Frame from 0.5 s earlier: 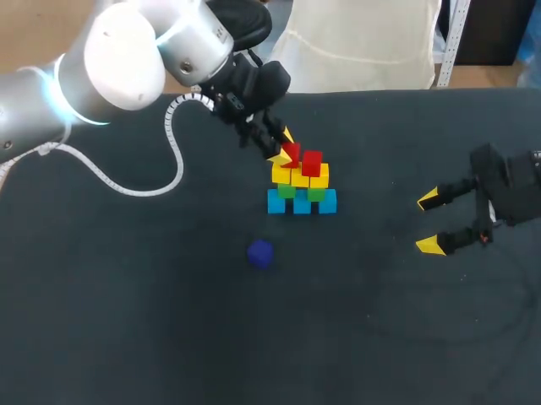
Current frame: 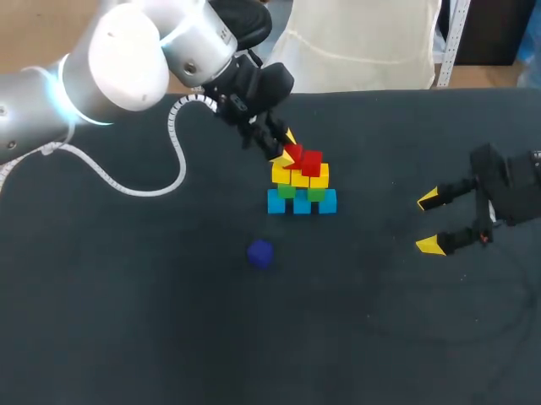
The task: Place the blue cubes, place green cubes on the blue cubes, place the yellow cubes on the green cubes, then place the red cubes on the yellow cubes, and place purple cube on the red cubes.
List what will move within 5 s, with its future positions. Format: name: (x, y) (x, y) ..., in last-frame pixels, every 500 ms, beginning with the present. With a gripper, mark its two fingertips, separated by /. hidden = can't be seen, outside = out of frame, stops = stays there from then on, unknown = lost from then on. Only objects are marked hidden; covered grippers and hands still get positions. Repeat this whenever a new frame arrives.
purple cube: (260, 254) (260, 254) (260, 254) (260, 254) (260, 254) (260, 254) (260, 254) (260, 230) (260, 206) (267, 182) (282, 159)
robot's left gripper: (293, 149)/(290, 161) (292, 148)/(290, 162) (292, 137)/(286, 165) (250, 142)/(240, 179) (251, 194)/(229, 236) (262, 221)/(239, 263) (266, 229)/(243, 268) (264, 242)/(255, 256) (269, 218)/(263, 232) (253, 163)/(253, 176) (273, 133)/(272, 147)

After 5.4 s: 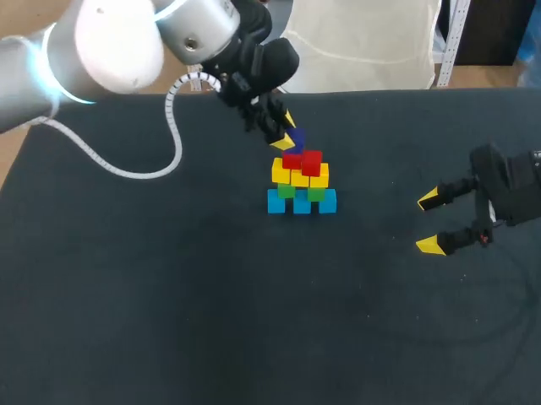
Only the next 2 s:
robot's left gripper: (291, 132)/(290, 144) (295, 134)/(294, 145) (298, 135)/(297, 147) (299, 136)/(297, 148) (299, 134)/(297, 153)

